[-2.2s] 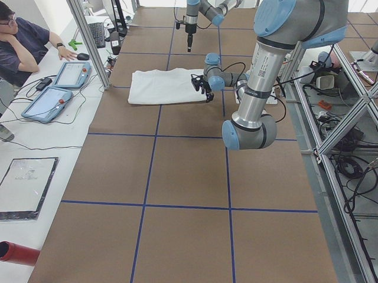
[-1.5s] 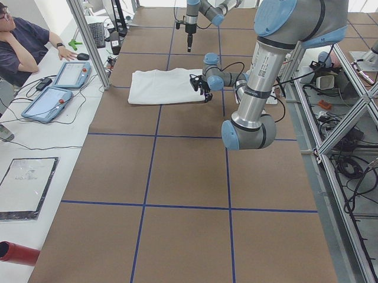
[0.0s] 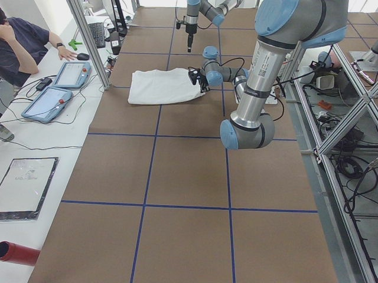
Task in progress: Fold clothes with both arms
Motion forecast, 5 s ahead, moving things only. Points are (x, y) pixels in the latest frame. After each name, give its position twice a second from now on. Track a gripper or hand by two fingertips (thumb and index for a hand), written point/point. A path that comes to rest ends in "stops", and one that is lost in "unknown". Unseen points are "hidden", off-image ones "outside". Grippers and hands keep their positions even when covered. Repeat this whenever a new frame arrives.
hand on the left: (7, 23)/(2, 21) (9, 27)/(6, 28) (11, 30)/(11, 35) (11, 29)/(13, 36) (10, 26)/(12, 31) (12, 33)/(14, 37) stops
robot's right gripper: (190, 52)/(190, 48) (196, 62)/(199, 56) (205, 73)/(211, 67) (204, 78)/(210, 72) (203, 78)/(210, 73) (203, 78)/(210, 73) (204, 78)/(208, 75) (203, 77)/(203, 77) (202, 76)/(202, 76) (200, 77)/(204, 75) (200, 78)/(207, 73)

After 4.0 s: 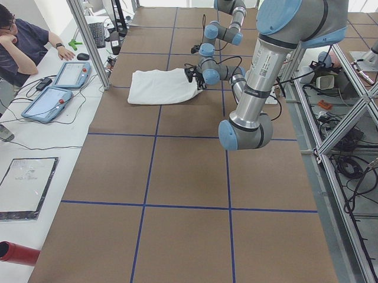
white cloth: (166, 86) (166, 86) (166, 86) (166, 86) (166, 86) (166, 86) (172, 86) (185, 86) (192, 86) (189, 87) (186, 88)
robot's left gripper: (199, 89)/(198, 89) (199, 89)/(199, 89) (199, 89)/(199, 88) (199, 89)/(199, 88) (199, 89)/(199, 88) (199, 89)/(199, 88) (203, 85)/(203, 85) (225, 79)/(224, 78) (230, 76)/(230, 75) (211, 77)/(211, 77) (195, 82)/(195, 81)
robot's right gripper: (202, 76)/(202, 76) (200, 77)/(204, 75) (200, 78)/(207, 73) (200, 79)/(207, 74) (201, 79)/(205, 76) (202, 77)/(202, 77) (205, 74)/(206, 73) (222, 69)/(222, 68) (224, 68)/(224, 68) (209, 67)/(209, 67) (196, 67)/(197, 67)

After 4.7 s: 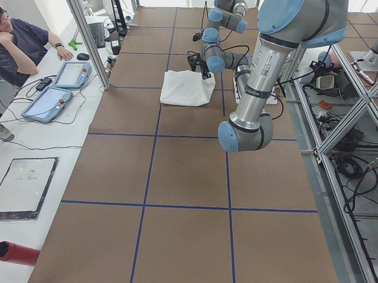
white cloth: (187, 88) (185, 88) (184, 88) (183, 88) (181, 88) stops
hand on the left: (9, 34)/(12, 38) (8, 34)/(11, 38) (7, 33)/(10, 38) (6, 32)/(8, 37) (5, 32)/(7, 37) (4, 31)/(5, 36) (4, 31)/(5, 34) (6, 31)/(4, 30) (7, 30)/(4, 26) (6, 31)/(3, 28) (5, 32)/(2, 29)
robot's left gripper: (203, 79)/(203, 78) (192, 82)/(192, 82) (183, 84)/(183, 84) (176, 87)/(176, 87) (171, 90)/(171, 90) (170, 90)/(169, 90) (168, 93)/(165, 87) (167, 98)/(162, 86) (163, 102)/(160, 89) (161, 104)/(158, 92) (162, 106)/(158, 93)
robot's right gripper: (204, 67)/(204, 67) (193, 67)/(193, 67) (185, 67)/(185, 67) (177, 72)/(178, 72) (175, 72)/(175, 72) (175, 72)/(175, 71) (171, 71)/(176, 68) (171, 71)/(177, 65) (181, 79)/(183, 71) (175, 85)/(176, 76) (162, 83)/(163, 74)

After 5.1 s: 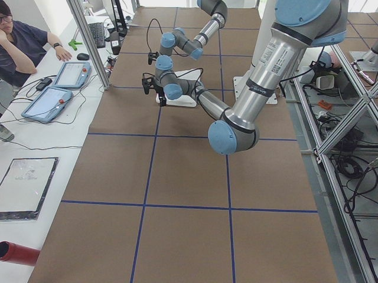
hand on the left: (5, 32)/(2, 29) (5, 32)/(2, 29) (5, 32)/(2, 29) (5, 32)/(2, 29) (5, 32)/(2, 29) (5, 32)/(2, 29) (6, 32)/(2, 29) (7, 31)/(4, 28) (9, 31)/(5, 28) (24, 33)/(23, 30) (54, 41)/(61, 37)
hand on the right: (58, 60)/(65, 61) (58, 60)/(65, 61) (58, 60)/(65, 61) (58, 60)/(65, 61) (58, 60)/(65, 61) (58, 60)/(65, 61) (58, 60)/(65, 61) (58, 60)/(64, 62) (58, 60)/(64, 62) (55, 60)/(59, 62) (48, 59)/(49, 62)
robot's left gripper: (161, 106)/(158, 93) (153, 116)/(154, 103) (139, 142)/(144, 128) (132, 156)/(138, 140) (134, 178)/(141, 163) (131, 194)/(141, 176) (147, 197)/(154, 178) (153, 202)/(159, 182) (156, 206)/(163, 185) (159, 208)/(165, 187) (158, 209)/(164, 188)
robot's right gripper: (161, 82)/(161, 73) (154, 64)/(154, 55) (160, 37)/(160, 30) (171, 26)/(170, 20) (175, 18)/(176, 11) (180, 9)/(181, 4) (189, 7)/(191, 3) (190, 4)/(191, 0) stops

